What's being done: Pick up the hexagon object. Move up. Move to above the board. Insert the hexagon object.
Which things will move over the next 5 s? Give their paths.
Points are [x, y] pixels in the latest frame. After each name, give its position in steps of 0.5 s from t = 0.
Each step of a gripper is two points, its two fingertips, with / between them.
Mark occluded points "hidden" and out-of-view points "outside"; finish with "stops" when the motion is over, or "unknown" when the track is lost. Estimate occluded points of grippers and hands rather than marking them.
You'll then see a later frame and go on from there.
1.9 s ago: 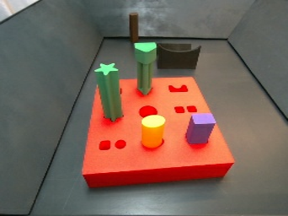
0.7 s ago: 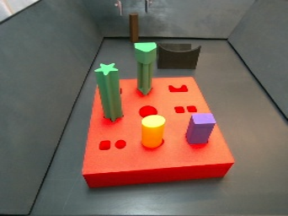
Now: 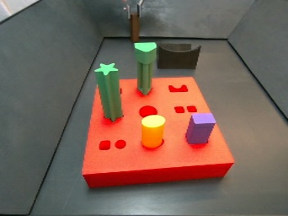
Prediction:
brown hexagonal peg: [135, 28] [136, 28] [135, 27] [133, 14] [131, 1] [129, 0] hidden hidden hidden hidden hidden
gripper: [140, 17]/[130, 18] [141, 17]/[132, 18] [140, 15]/[131, 16] [141, 3]/[130, 4] outside outside outside outside outside outside outside

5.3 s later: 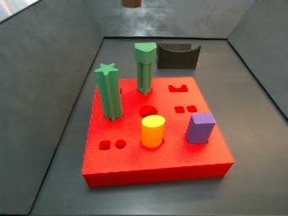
brown hexagonal peg: [131, 0] [122, 8] [113, 17] [114, 39] [117, 64] [116, 69] [114, 69] [114, 69] [110, 70] [108, 70] [115, 72]
gripper: outside outside outside [126, 22]/[103, 21] [128, 48]/[108, 48] [126, 54]/[106, 53] [125, 55]/[106, 54] [125, 55]/[106, 54] [115, 57]/[96, 54] [118, 56]/[99, 54] [129, 56]/[110, 54]

